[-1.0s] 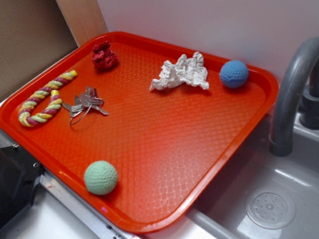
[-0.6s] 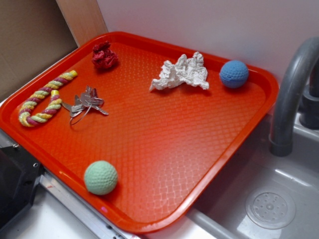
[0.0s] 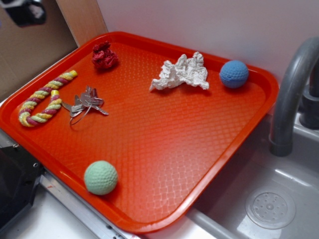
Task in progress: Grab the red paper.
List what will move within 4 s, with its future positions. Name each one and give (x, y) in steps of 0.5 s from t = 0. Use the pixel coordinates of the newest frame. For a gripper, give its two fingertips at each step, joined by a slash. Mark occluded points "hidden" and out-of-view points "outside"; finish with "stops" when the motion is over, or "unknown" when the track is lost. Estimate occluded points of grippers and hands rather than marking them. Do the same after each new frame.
crumpled red paper: (104, 56) (104, 56) (104, 56) (105, 58) (107, 59) (109, 58) (107, 55) (92, 48) (64, 11)
robot's right gripper: (0, 24)/(38, 19) (48, 36)/(82, 24) (72, 38)/(101, 26) (89, 48)/(117, 36) (95, 59)/(124, 50) (98, 63)/(127, 56) (99, 64)/(126, 57) (81, 44)/(105, 38) (55, 8)/(78, 0)

